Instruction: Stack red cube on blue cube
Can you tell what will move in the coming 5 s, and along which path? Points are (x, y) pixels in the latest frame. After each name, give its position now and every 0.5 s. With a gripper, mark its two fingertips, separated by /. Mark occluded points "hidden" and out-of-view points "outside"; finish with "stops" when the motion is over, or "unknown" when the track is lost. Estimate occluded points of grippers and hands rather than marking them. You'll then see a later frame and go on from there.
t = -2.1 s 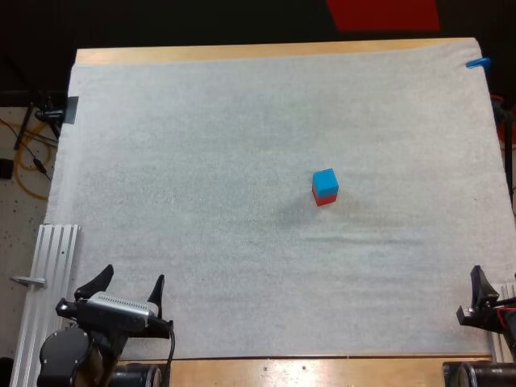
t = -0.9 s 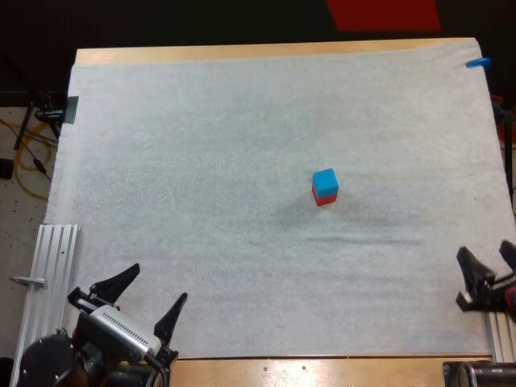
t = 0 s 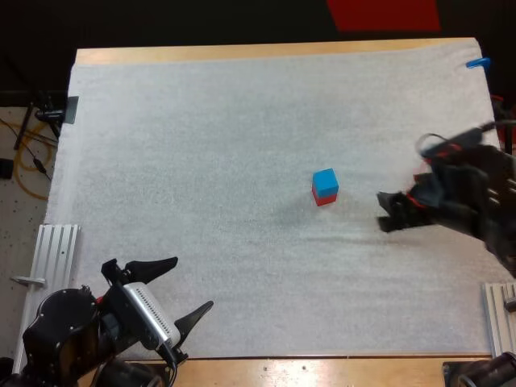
blue cube: (326, 182) (326, 182) (326, 182) (326, 182) (325, 181) hidden (279, 206) (257, 218) stops
robot's right gripper: (411, 203)/(391, 173) (371, 174)/(350, 145) (348, 176)/(327, 149) (333, 189)/(313, 164) (329, 184)/(315, 167) (294, 192)/(278, 174) (288, 205)/(270, 184) (301, 188)/(276, 159) (338, 172)/(317, 140) (337, 189)/(318, 159) (333, 196)/(320, 178)

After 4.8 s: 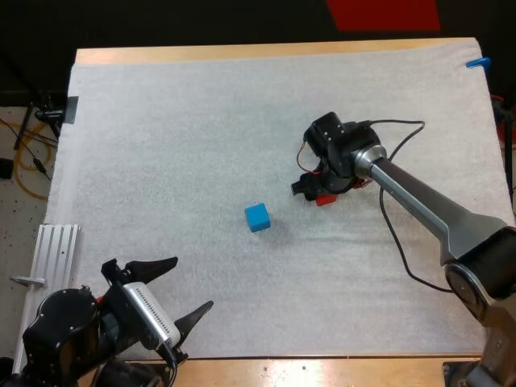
red cube: (324, 192) (327, 187) hidden hidden hidden hidden hidden (256, 210) stops
robot's left gripper: (187, 301)/(192, 267) (187, 302)/(192, 268) (180, 304)/(186, 268) (180, 303)/(186, 268) (180, 304)/(186, 268) (180, 304)/(186, 268) (180, 304)/(186, 268) (181, 277)/(185, 241) (157, 221)/(150, 182) stops
robot's right gripper: (336, 199)/(316, 172) (335, 191)/(322, 173) (294, 193)/(277, 175) (261, 208)/(244, 192) (261, 214)/(245, 197) (262, 218)/(245, 199) (263, 211)/(241, 187) (282, 149)/(260, 121) (341, 102)/(324, 71) (439, 75)/(430, 38) (507, 131)/(502, 95)

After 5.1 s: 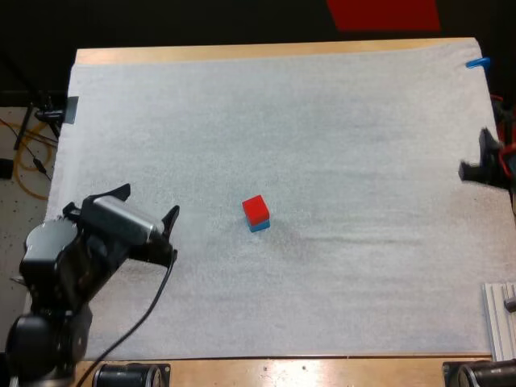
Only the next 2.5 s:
robot's left gripper: (154, 219)/(146, 180) (135, 276)/(119, 253) (142, 334)/(132, 305) (148, 306)/(136, 278) (165, 299)/(156, 269) (165, 299)/(156, 269)
robot's right gripper: (513, 148)/(509, 114) outside outside (503, 281)/(503, 260) (490, 284)/(488, 261) (490, 284)/(488, 261)

